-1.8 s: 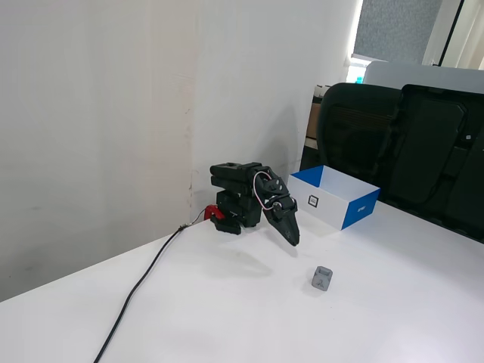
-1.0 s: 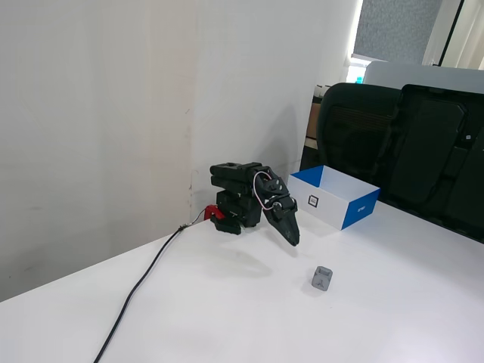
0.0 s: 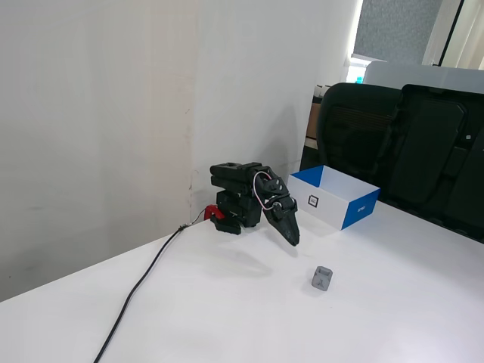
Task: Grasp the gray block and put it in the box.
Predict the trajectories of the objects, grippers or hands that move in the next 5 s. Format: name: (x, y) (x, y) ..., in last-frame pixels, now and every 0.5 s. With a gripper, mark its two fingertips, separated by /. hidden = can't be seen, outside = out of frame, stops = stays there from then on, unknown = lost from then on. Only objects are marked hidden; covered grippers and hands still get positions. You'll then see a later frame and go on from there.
black gripper: (294, 246)/(297, 244) (296, 245)/(299, 243) (299, 244)/(302, 241) (291, 247)/(296, 245) (290, 244)/(294, 244) (294, 247)/(300, 247) (297, 253)/(311, 256) (301, 259)/(323, 264) (305, 264)/(328, 269) (306, 268)/(331, 275) (308, 273)/(334, 281)

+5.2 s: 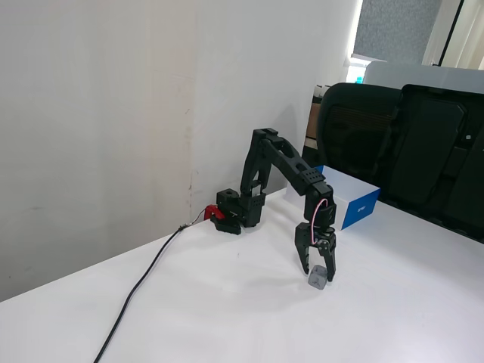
gray block: (318, 277) (318, 278) (344, 259) (350, 225) (355, 191) (342, 184) hidden hidden hidden hidden hidden
black gripper: (307, 274)/(330, 281) (310, 274)/(329, 280) (334, 256)/(355, 261) (342, 226)/(358, 227) (349, 197)/(362, 192) (338, 186)/(348, 181) (330, 191)/(343, 188) (339, 187)/(347, 185) (358, 185)/(362, 183) (357, 192)/(362, 191) (340, 207)/(345, 206)

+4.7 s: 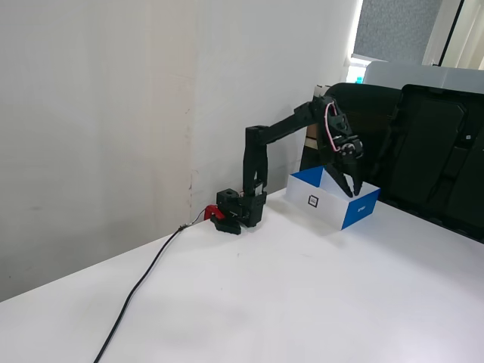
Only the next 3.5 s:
black gripper: (351, 197)/(356, 195) (332, 215)/(337, 213) (314, 233)/(318, 230) (304, 241)/(308, 238) (301, 242)/(305, 240) (298, 244)/(302, 242) stops

